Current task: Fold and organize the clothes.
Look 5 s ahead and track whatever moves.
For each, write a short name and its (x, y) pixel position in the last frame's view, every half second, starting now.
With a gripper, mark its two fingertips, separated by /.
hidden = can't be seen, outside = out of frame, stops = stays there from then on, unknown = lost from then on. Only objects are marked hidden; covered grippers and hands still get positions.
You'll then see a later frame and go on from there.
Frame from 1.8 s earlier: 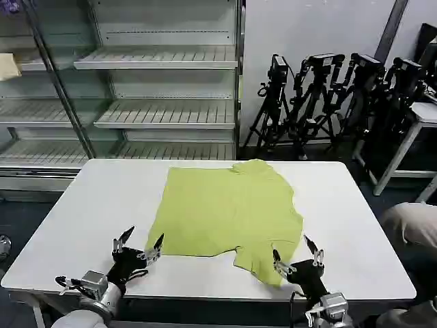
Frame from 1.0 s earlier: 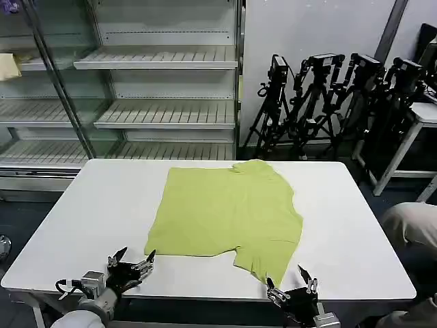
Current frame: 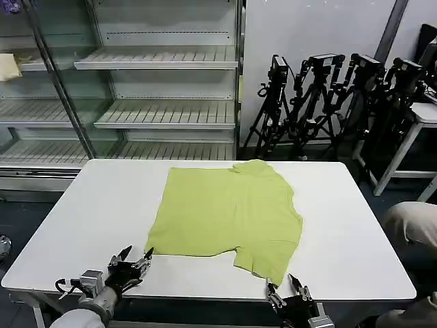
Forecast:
lime green t-shirt: (230, 216) (230, 215) (230, 215) (230, 213) (230, 205) (229, 199) (228, 196) stops
robot's left gripper: (144, 251)/(145, 251) (147, 252)/(148, 252) (149, 243)/(149, 243) (154, 226)/(155, 226) (156, 209)/(156, 209) (158, 201)/(158, 201) (157, 201)/(158, 201) (148, 199)/(167, 200) (146, 209)/(167, 211) (158, 218)/(158, 218) (159, 220)/(159, 220)
robot's right gripper: (276, 277)/(276, 277) (275, 275)/(275, 275) (277, 263)/(277, 263) (281, 243)/(281, 243) (275, 220)/(275, 220) (274, 202)/(274, 202) (276, 195)/(276, 195) (268, 201)/(289, 197) (279, 215)/(302, 211) (291, 220)/(291, 220) (290, 223)/(290, 223)

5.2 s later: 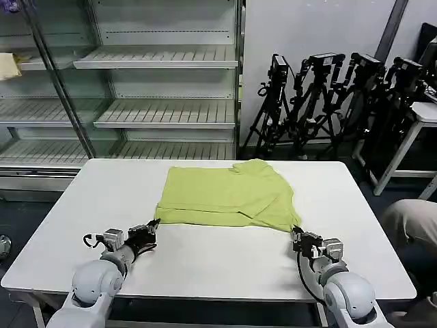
lime green t-shirt: (227, 195) (228, 197) (226, 208) (225, 223) (223, 234) stops
robot's left gripper: (160, 221)/(160, 221) (158, 225)/(158, 225) (154, 239)/(154, 239) (147, 255)/(147, 255) (138, 266)/(138, 266) (123, 248)/(147, 254) (133, 214)/(156, 221) (143, 195)/(164, 199) (147, 191)/(166, 195) (155, 194)/(156, 194) (157, 196)/(158, 196)
robot's right gripper: (291, 224)/(291, 224) (293, 230)/(293, 230) (295, 246)/(295, 246) (297, 261)/(297, 261) (297, 269)/(297, 269) (282, 259)/(309, 251) (273, 208)/(298, 203) (260, 181)/(282, 179) (253, 181)/(273, 179) (259, 181)/(259, 181) (256, 182)/(256, 182)

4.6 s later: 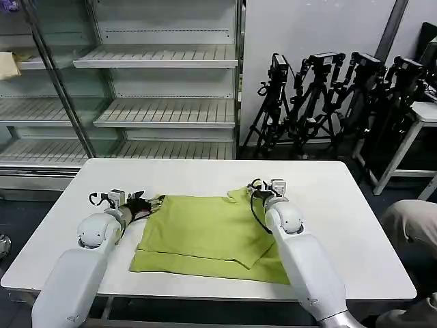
lime green t-shirt: (221, 236) (219, 235) (218, 235) (216, 237) (215, 240) (213, 243) (213, 245) stops
robot's left gripper: (155, 195)/(156, 195) (158, 196)/(158, 197) (157, 195)/(157, 195) (153, 197)/(154, 197) (154, 205)/(154, 205) (152, 214)/(152, 214) (150, 221)/(151, 221) (152, 227)/(153, 227) (152, 231)/(153, 231) (136, 224)/(158, 231) (134, 223)/(157, 227)
robot's right gripper: (259, 181)/(259, 181) (256, 182)/(256, 182) (257, 182)/(257, 182) (263, 184)/(263, 184) (265, 200)/(265, 200) (270, 211)/(270, 211) (271, 216)/(271, 216) (274, 219)/(274, 219) (276, 220)/(276, 220) (264, 226)/(287, 221) (272, 224)/(296, 219)

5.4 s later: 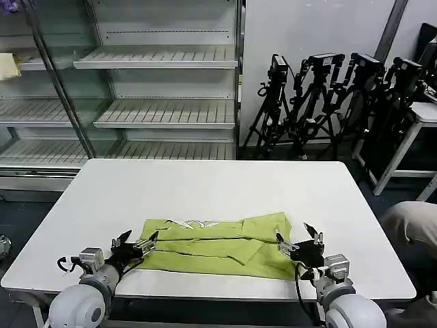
lime green t-shirt: (214, 247) (214, 247) (214, 247) (169, 243) (148, 241) (171, 241) (175, 243) stops
robot's left gripper: (134, 232)/(157, 232) (148, 239)/(149, 239) (147, 236)/(148, 236) (93, 223)/(93, 223) (100, 211)/(100, 211) (172, 223)/(173, 223) (198, 223)/(199, 224) (186, 208)/(209, 215) (142, 215)/(165, 217) (148, 233)/(148, 233) (151, 238)/(151, 238)
robot's right gripper: (275, 226)/(299, 220) (277, 230)/(302, 224) (274, 230)/(298, 224) (272, 228)/(297, 222) (278, 226)/(303, 220) (287, 227)/(313, 221) (288, 227)/(314, 221) (286, 227)/(311, 221) (283, 227)/(309, 221) stops

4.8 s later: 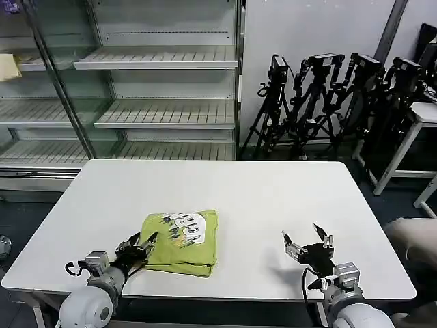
lime green t-shirt: (175, 243) (174, 243) (125, 243) (75, 229) (149, 236) (179, 241) (209, 246) (221, 248) stops
robot's left gripper: (149, 237)/(150, 237) (149, 237)/(149, 237) (93, 219)/(93, 219) (68, 199)/(69, 199) (181, 222)/(181, 222) (230, 224)/(231, 225) (246, 222)/(270, 237) (210, 202)/(236, 213) (154, 193)/(180, 202) (140, 189)/(166, 199) (134, 185)/(160, 194)
robot's right gripper: (283, 227)/(308, 221) (281, 227)/(306, 221) (275, 223)/(300, 217) (276, 224)/(302, 218) (283, 224)/(309, 218) (298, 210)/(325, 205) (306, 192)/(335, 188) (309, 184)/(337, 179) (302, 183)/(329, 179) (296, 183)/(322, 179) (288, 183)/(314, 178)

